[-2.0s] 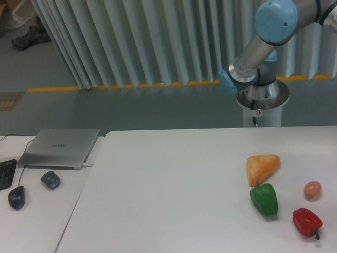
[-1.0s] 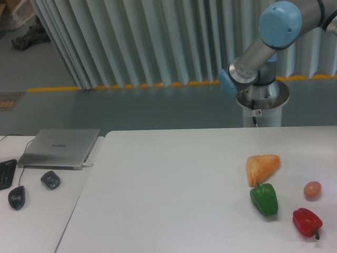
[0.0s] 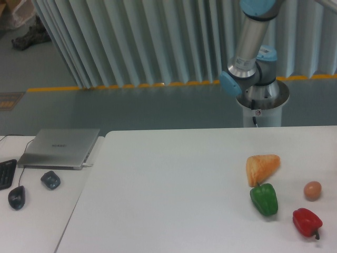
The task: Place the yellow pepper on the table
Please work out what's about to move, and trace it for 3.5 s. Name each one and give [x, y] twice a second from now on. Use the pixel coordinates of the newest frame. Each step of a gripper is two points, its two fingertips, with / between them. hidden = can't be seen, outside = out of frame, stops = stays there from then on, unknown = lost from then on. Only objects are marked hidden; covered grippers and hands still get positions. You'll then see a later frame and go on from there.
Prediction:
yellow pepper: hidden hidden [328, 161] [333, 172] [336, 180] [336, 185] stops
gripper: outside outside outside/[333, 150] outside/[333, 170] outside outside outside outside/[336, 145]

